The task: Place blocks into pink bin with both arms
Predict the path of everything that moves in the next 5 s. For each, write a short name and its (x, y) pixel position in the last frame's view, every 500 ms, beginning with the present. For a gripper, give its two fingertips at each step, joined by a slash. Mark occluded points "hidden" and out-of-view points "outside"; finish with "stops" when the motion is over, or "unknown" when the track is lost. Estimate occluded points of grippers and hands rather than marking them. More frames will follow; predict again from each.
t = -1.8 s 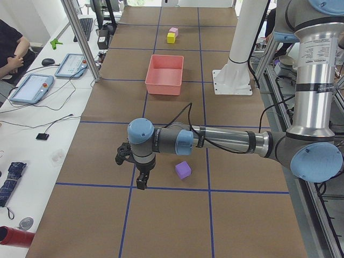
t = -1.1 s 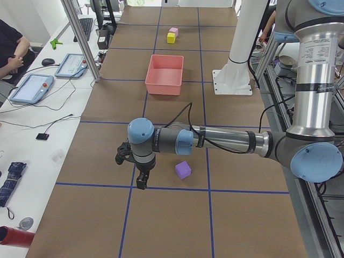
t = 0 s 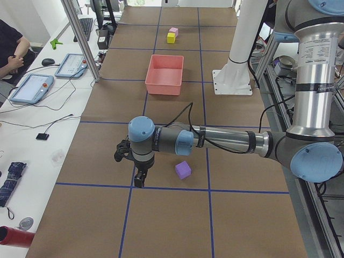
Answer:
purple block: (183, 170) (183, 170) (183, 170) (183, 170) (183, 170) (183, 170) (183, 170) (183, 170) (183, 169) (180, 159) (175, 139)
robot's left gripper: (142, 185)/(149, 167) (138, 182)/(146, 164) (145, 174)/(148, 156) (161, 169)/(159, 152) (176, 171)/(171, 156) (181, 172)/(175, 157) (184, 176)/(179, 162) (186, 178)/(180, 164) (185, 177)/(181, 164) (186, 167)/(183, 158) (173, 145)/(170, 137)

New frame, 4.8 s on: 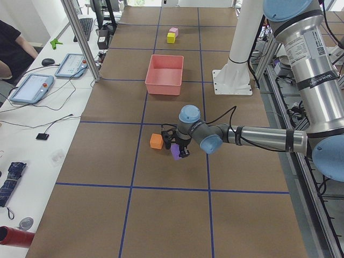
purple block: (178, 151) (171, 119) (164, 87) (162, 68) (163, 65) (165, 63) (165, 63) (166, 63) (167, 63) (169, 63) (171, 67)
robot's left gripper: (181, 156)/(177, 147) (160, 121)/(157, 114) (161, 87)/(157, 81) (165, 68)/(161, 63) (167, 67)/(163, 62) (168, 67)/(164, 61) (168, 67)/(164, 61) (168, 67)/(164, 61) (169, 66)/(165, 61) (171, 65)/(168, 60) (171, 64)/(166, 56)
robot's right gripper: (166, 4)/(166, 0) (165, 6)/(164, 3) (166, 11)/(167, 9) (166, 19)/(168, 16) (166, 29)/(167, 25) (168, 35)/(168, 31) (170, 38)/(170, 33) (171, 39)/(171, 34) stops

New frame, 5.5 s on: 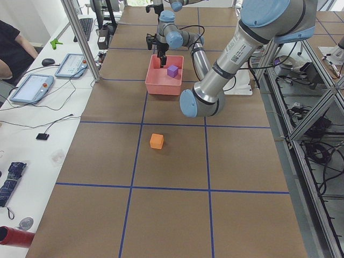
orange block: (156, 141) (156, 141) (156, 141) (156, 141) (156, 141) (156, 141) (156, 141) (156, 141) (157, 141) (157, 133) (157, 112)
yellow block: hidden hidden hidden (161, 50) (163, 56) (165, 62) (167, 67) (168, 70) (166, 77) hidden hidden
robot's left gripper: (161, 68)/(159, 59) (151, 93)/(152, 82) (149, 121)/(154, 110) (150, 139)/(155, 127) (150, 141)/(153, 128) (152, 141)/(154, 128) (153, 143)/(156, 130) (154, 146)/(157, 133) (155, 146)/(157, 136) (156, 141)/(157, 133) (156, 117)/(156, 110)
robot's right gripper: (163, 31)/(164, 28) (158, 29)/(159, 26) (159, 42)/(161, 39) (161, 55)/(162, 52) (161, 64)/(162, 60) (164, 67)/(165, 64) (167, 70)/(168, 66) (169, 72)/(169, 68) (169, 73)/(170, 68) (166, 70)/(168, 64) (162, 54)/(165, 48)

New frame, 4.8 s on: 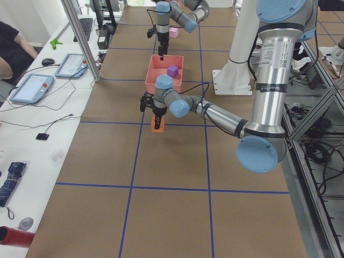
orange block: (157, 124) (157, 91) (165, 79) (173, 72) (181, 64) (181, 64) (181, 64) (179, 65) (178, 67) (174, 77) (174, 78)
robot's left gripper: (156, 129)/(157, 121) (157, 94)/(156, 87) (163, 64)/(160, 58) (176, 64)/(173, 58) (181, 68)/(179, 63) (181, 68)/(179, 62) (181, 68)/(178, 62) (181, 68)/(178, 62) (181, 68)/(178, 60) (180, 66)/(177, 57) (179, 66)/(176, 57)
robot's right gripper: (162, 61)/(166, 55) (160, 41)/(161, 35) (163, 29)/(160, 23) (169, 26)/(164, 21) (173, 26)/(167, 23) (174, 27)/(168, 24) (175, 28)/(168, 26) (177, 31)/(170, 29) (178, 32)/(171, 30) stops

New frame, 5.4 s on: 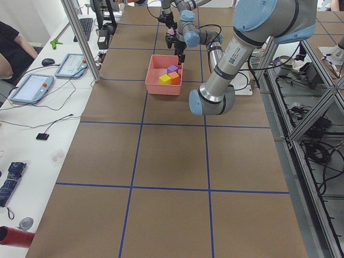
pink block: (172, 32) (167, 30) (162, 28) (160, 27) hidden hidden hidden hidden (159, 70) stops
robot's left gripper: (179, 65)/(176, 56) (172, 62)/(169, 53) (163, 70)/(162, 61) (157, 89)/(159, 80) (151, 106)/(156, 95) (150, 111)/(155, 100) (150, 116)/(155, 104) (140, 137)/(148, 125) (127, 173)/(138, 157) (132, 187)/(140, 169) (140, 194)/(146, 175)
robot's right gripper: (176, 33)/(172, 32) (170, 27)/(167, 26) (163, 25)/(161, 23) (165, 38)/(164, 36) (172, 55)/(172, 52) (172, 60)/(171, 57) (165, 57)/(165, 52) (155, 40)/(156, 36) (157, 22)/(155, 18) (163, 11)/(162, 7) (165, 8)/(164, 3)

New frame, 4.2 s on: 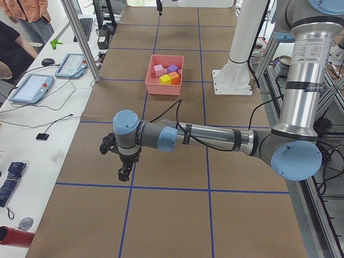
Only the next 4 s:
robot's left gripper: (127, 179)/(137, 162) (137, 192)/(144, 173) stops
robot's right gripper: (161, 16)/(159, 11) (164, 10)/(163, 5) (166, 7)/(165, 2) (169, 6)/(167, 2) stops

